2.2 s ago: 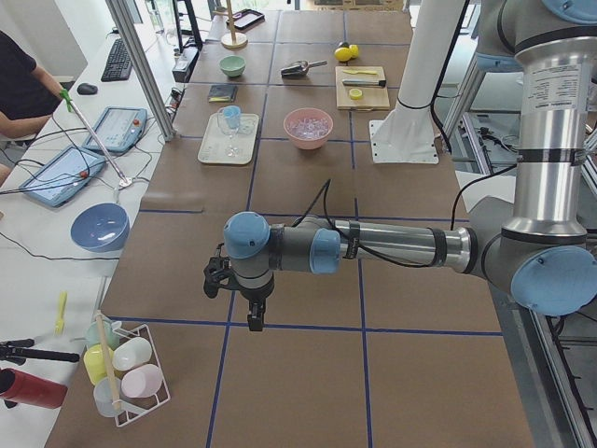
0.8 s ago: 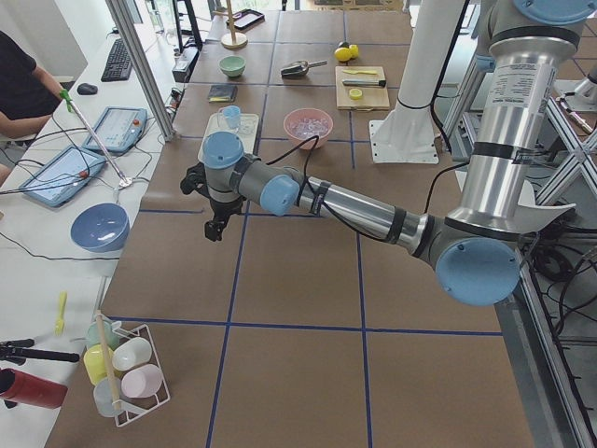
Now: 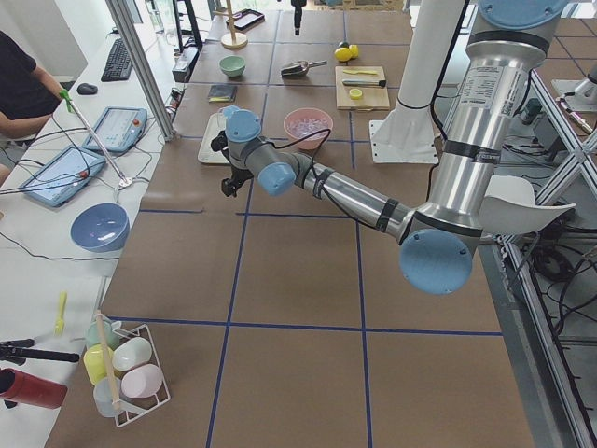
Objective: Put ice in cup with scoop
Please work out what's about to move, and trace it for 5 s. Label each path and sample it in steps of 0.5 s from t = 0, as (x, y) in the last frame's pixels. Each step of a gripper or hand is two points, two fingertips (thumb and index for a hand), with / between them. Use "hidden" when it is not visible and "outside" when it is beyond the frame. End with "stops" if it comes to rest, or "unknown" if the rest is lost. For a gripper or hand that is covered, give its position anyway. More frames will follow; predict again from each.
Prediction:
metal scoop: (299, 68) (299, 68) (299, 68) (299, 68) (299, 68) (299, 67) (291, 53) (280, 36) (278, 43) (276, 51) (276, 58)
robot's left gripper: (234, 195)/(256, 179) (244, 188)/(266, 174) (250, 188)/(271, 174) (251, 189)/(273, 175) (252, 191)/(273, 177) (252, 191)/(273, 177) (251, 188)/(273, 174) (250, 184)/(272, 170) (250, 180)/(271, 166) (252, 176)/(273, 163) (259, 165)/(280, 154)
robot's right gripper: (297, 33)/(298, 25) (312, 51)/(312, 42) (319, 63)/(318, 54) (318, 68)/(316, 59) (318, 68)/(317, 63) (317, 66)/(317, 64) (311, 56)/(310, 54) (301, 39)/(300, 37) (297, 42)/(295, 39) (291, 45)/(289, 42) (296, 51)/(293, 48)

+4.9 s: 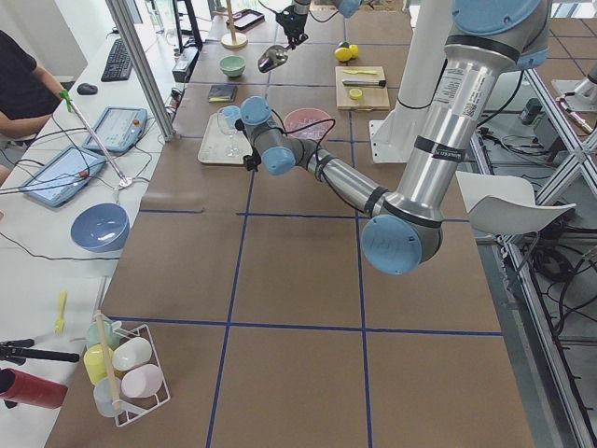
metal scoop: (274, 57) (282, 63) (290, 69) (294, 74) (295, 78) (302, 84) (306, 90) (307, 94) (308, 98) (309, 102) (311, 105)
robot's left gripper: (257, 169)/(278, 157) (267, 159)/(289, 151) (283, 156)/(305, 151) (296, 151)/(317, 149) (296, 149)/(317, 149) stops
robot's right gripper: (293, 47)/(290, 44) (304, 59)/(300, 57) (307, 51)/(303, 49) (305, 52)/(301, 51) (305, 54)/(301, 53) (309, 57)/(305, 56) (313, 59)/(308, 58) (313, 63)/(308, 62) (311, 67)/(307, 67) (315, 72)/(310, 72) (315, 76)/(310, 76)

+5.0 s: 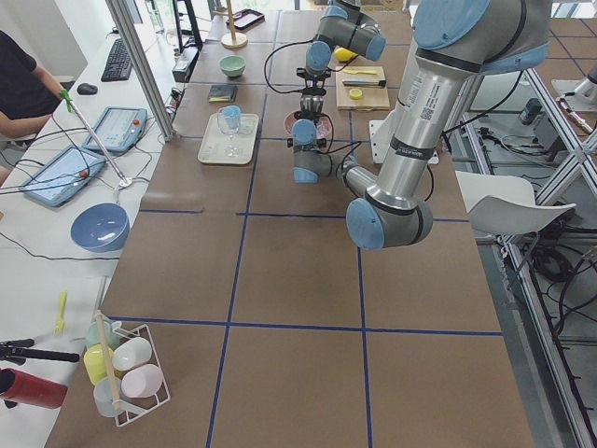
metal scoop: (311, 105) (311, 105) (311, 105) (310, 107) (309, 109) (307, 111) (306, 110) (305, 110) (303, 107) (299, 103) (292, 89)
person's hand: (64, 91)/(65, 96) (64, 91)/(65, 96) (64, 91)/(65, 96) (64, 91)/(65, 96) (64, 91)/(65, 96) (59, 85)/(59, 91) (38, 66)/(36, 70) (17, 47)/(13, 50) (7, 36)/(1, 39) outside outside
robot's right gripper: (315, 76)/(310, 76) (316, 76)/(311, 76) (315, 80)/(310, 79) (313, 86)/(308, 86) (311, 92)/(306, 92) (311, 96)/(306, 96) (309, 96)/(305, 95) (308, 94)/(304, 94) (306, 96)/(302, 95) (304, 94)/(300, 93) (300, 82)/(295, 81)

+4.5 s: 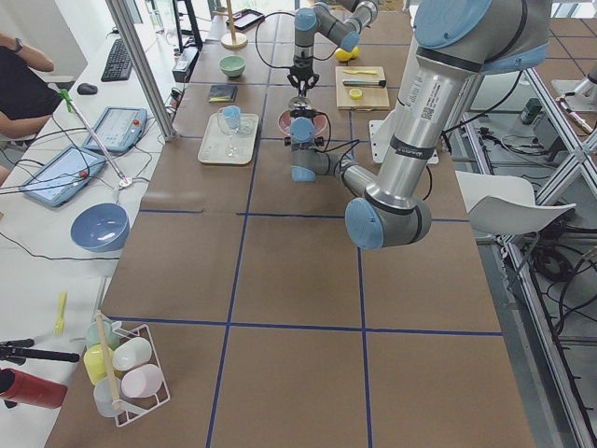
metal scoop: (299, 104) (293, 90) (284, 78) (271, 70) (259, 61) (252, 66) (246, 75) (246, 78) (247, 80) stops
robot's left gripper: (294, 144)/(315, 145) (291, 145)/(312, 145) (275, 154)/(298, 153) (247, 169)/(271, 165) (213, 189)/(238, 181) (198, 206)/(222, 192) (197, 214)/(221, 199) stops
robot's right gripper: (304, 94)/(300, 94) (300, 83)/(296, 83) (295, 70)/(291, 69) (286, 58)/(282, 57) (280, 53)/(276, 51) (278, 56)/(275, 54) (272, 65)/(269, 63) (270, 72)/(268, 69) stops

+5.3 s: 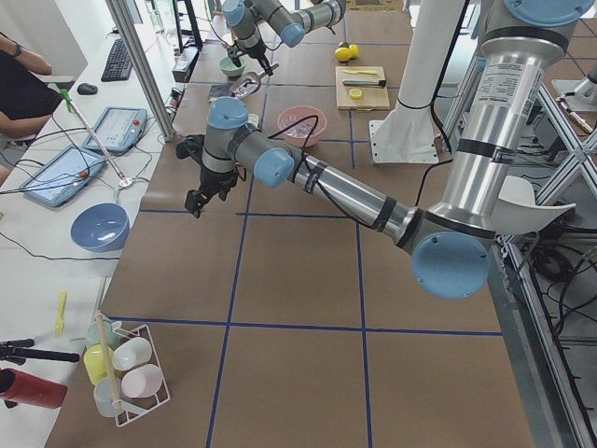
metal scoop: (248, 84) (248, 84) (249, 83) (252, 79) (258, 72) (269, 58) (281, 41) (288, 41) (293, 43) (297, 51) (300, 58)
robot's right gripper: (272, 72)/(270, 69) (272, 72)/(270, 68) (273, 71)/(271, 67) (275, 69)/(273, 66) (282, 62)/(280, 59) (290, 44)/(288, 41) (303, 33)/(302, 29) (312, 34)/(312, 31) (314, 42)/(314, 40) (316, 56)/(317, 54) (320, 63)/(320, 60)

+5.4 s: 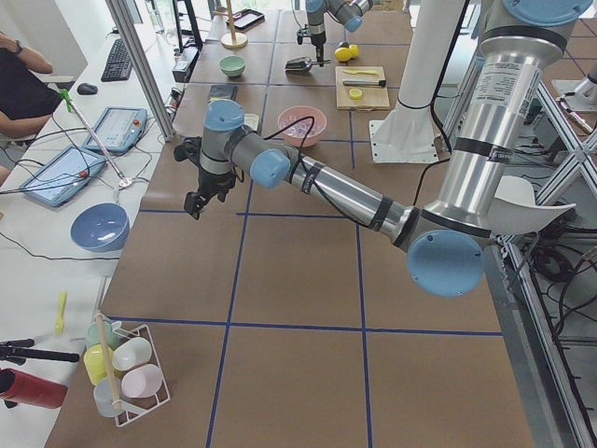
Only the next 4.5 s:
robot's left gripper: (196, 217)/(220, 201) (196, 218)/(219, 202) (201, 230)/(224, 213) (223, 263)/(243, 241) (247, 306)/(266, 279) (259, 325)/(277, 295) (260, 327)/(277, 297) (259, 325)/(275, 294) (262, 329)/(275, 297) (262, 328)/(267, 294)
robot's right gripper: (321, 64)/(321, 62) (319, 66)/(319, 56) (306, 50)/(306, 40) (304, 28)/(301, 19) (306, 14)/(302, 8) (300, 12)/(297, 6) (292, 1)/outside outside stops

